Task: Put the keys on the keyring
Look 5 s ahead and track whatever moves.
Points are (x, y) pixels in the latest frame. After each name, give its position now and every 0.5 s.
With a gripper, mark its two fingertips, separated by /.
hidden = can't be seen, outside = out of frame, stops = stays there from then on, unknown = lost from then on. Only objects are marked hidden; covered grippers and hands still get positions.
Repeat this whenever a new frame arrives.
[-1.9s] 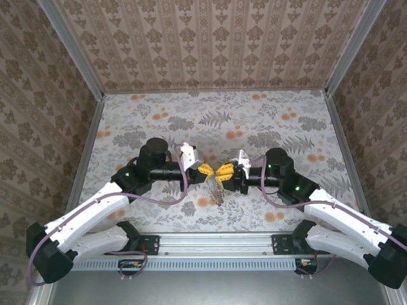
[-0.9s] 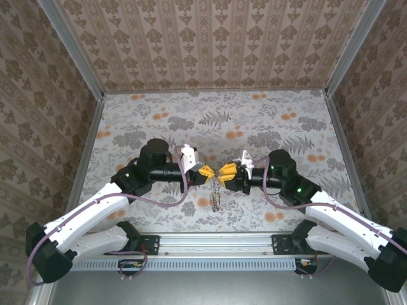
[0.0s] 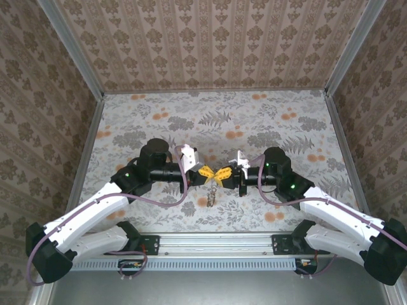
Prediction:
metal keyring with small rings: (212, 191) (217, 190) (212, 197) (213, 198) (216, 196) (215, 198) (214, 199) (213, 190) (209, 200) (208, 195) (208, 184)
key with yellow tag: (218, 180) (221, 177) (220, 181) (218, 183) (219, 185) (218, 186) (217, 187) (216, 181) (215, 191) (213, 185) (211, 174)
robot's left gripper: (213, 175)/(213, 175) (213, 172)/(214, 180) (211, 175)/(212, 183) (213, 178)/(214, 183) (214, 179)/(215, 184) (215, 180)/(215, 184) (214, 184)/(214, 184) (210, 183)/(210, 183) (207, 190)/(207, 190) (206, 183)/(206, 184) (205, 169)/(205, 170)
robot's right gripper: (214, 178)/(214, 178) (220, 173)/(220, 173) (218, 180)/(218, 180) (215, 181)/(215, 180) (217, 183)/(217, 182) (216, 183)/(216, 182) (215, 184)/(215, 183) (230, 183)/(237, 165) (257, 172)/(271, 170) (257, 176)/(271, 177) (257, 180)/(267, 182)

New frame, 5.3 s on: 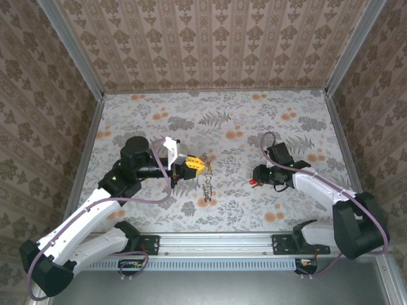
key with red tag: (256, 182) (256, 182) (256, 182) (256, 182) (256, 183) (255, 184) hidden hidden hidden (229, 185) (226, 183)
robot's left gripper: (204, 166)/(204, 167) (204, 165)/(204, 165) (204, 165)/(204, 165) (203, 165)/(203, 165) (196, 168)/(196, 168) (195, 169)/(195, 169) (196, 170)/(196, 170) (198, 171)/(198, 172) stops
robot's right gripper: (256, 176)/(264, 177) (257, 176)/(262, 177) (251, 175)/(255, 175) (253, 173)/(262, 173) (257, 179)/(263, 180) (250, 177)/(251, 177) (231, 185)/(232, 184) (230, 187)/(236, 185) (225, 184)/(230, 183) (228, 186)/(231, 184) (230, 184)/(230, 184)

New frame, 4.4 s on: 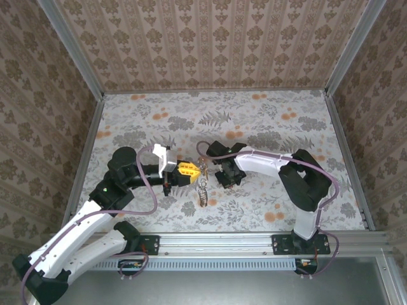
robot's right gripper: (227, 184)/(230, 182) (230, 185)/(231, 185) (222, 172)/(222, 171) (229, 181)/(230, 180) (233, 174)/(241, 171) (225, 186)/(234, 183) (227, 189)/(233, 187) (228, 189)/(231, 187) (231, 188)/(233, 187) (229, 189)/(230, 188) (229, 182)/(230, 182)

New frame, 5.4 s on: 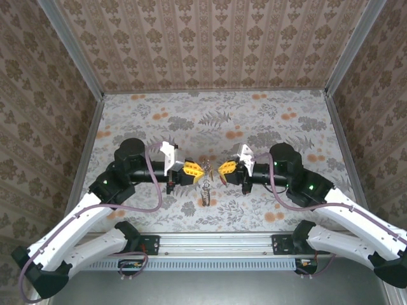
key with red tag: (223, 179) (217, 178) (214, 179) (211, 180) (211, 181) (211, 179) stops
robot's right gripper: (219, 171)/(219, 170) (216, 174)/(216, 174) (213, 172)/(213, 172) (209, 174)/(209, 173) (211, 175)/(211, 174) (209, 172)/(209, 172) (209, 173)/(209, 172) (212, 171)/(212, 171) (209, 172)/(209, 172) stops

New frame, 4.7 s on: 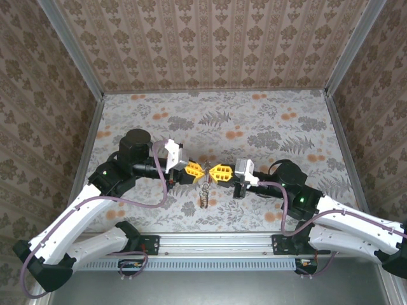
key with red tag: (210, 177) (210, 177) (209, 177) (209, 177) (208, 177) (207, 177) (207, 177) (207, 174) (211, 169) (211, 172) (209, 178)
robot's right gripper: (210, 172)/(210, 172) (209, 172)/(209, 171) (210, 172)/(210, 171) (209, 172)/(209, 171) (207, 172)/(207, 171) (209, 171)/(209, 170) (209, 171)/(209, 170) (208, 167)/(208, 167) (210, 162)/(210, 162) (214, 160)/(215, 159) (209, 171)/(210, 171)

